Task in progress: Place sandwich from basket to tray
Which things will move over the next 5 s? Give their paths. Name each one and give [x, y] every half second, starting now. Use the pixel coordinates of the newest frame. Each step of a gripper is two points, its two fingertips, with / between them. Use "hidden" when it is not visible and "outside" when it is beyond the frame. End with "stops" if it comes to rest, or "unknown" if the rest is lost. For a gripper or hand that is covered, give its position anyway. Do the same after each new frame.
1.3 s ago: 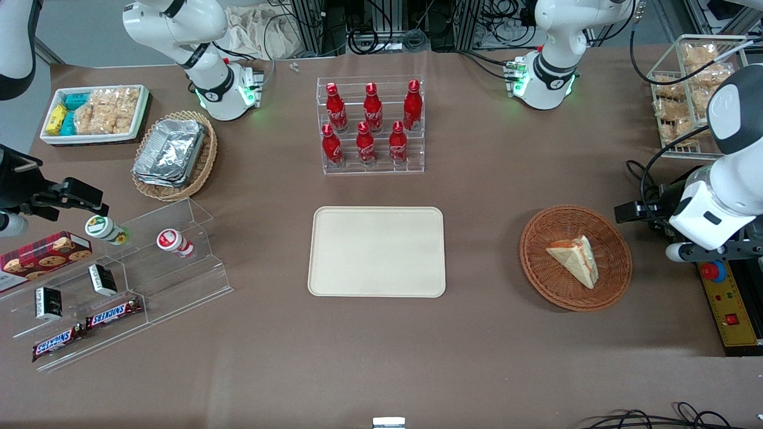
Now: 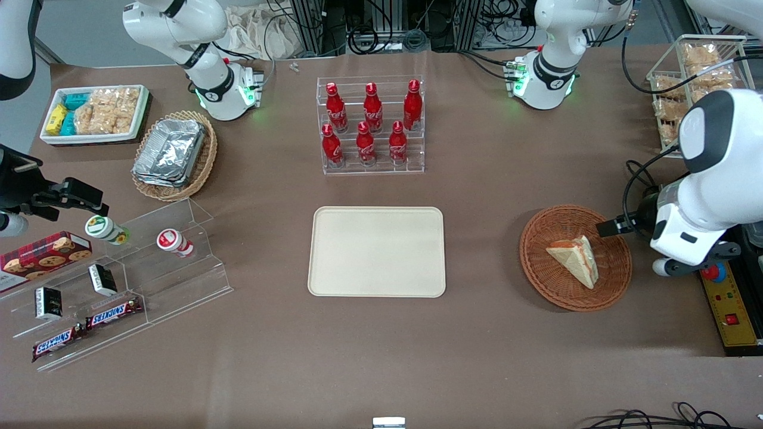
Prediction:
triangular sandwich: [576, 259] [576, 259] [576, 259] [576, 259] [576, 259] [576, 259] [576, 259] [577, 257] [569, 246] [548, 223] [517, 199]
gripper: [603, 237]/[642, 224] [596, 254]/[625, 235] [590, 265]/[614, 241] [584, 268]/[605, 244] [580, 264]/[602, 240] [574, 266]/[595, 242] [572, 270]/[590, 248] [573, 265]/[579, 256] [595, 251]/[600, 245] [604, 223]/[610, 217] [521, 197]/[528, 193]

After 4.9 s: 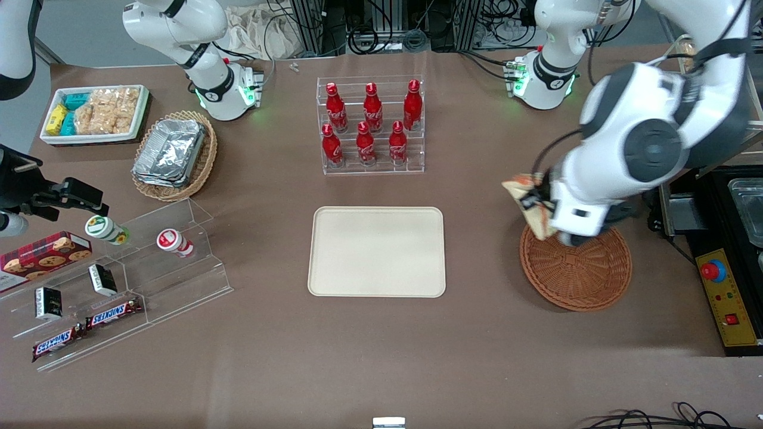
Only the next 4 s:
triangular sandwich: [531, 203] [478, 219] [433, 242] stops
gripper: [535, 199]/[542, 195] [465, 217]/[471, 215] [430, 234]/[437, 233] [431, 239]/[437, 238] [426, 237]/[433, 236] [419, 239]/[447, 236] [452, 245]/[485, 234] [525, 214]/[564, 208] [590, 176]/[632, 175]

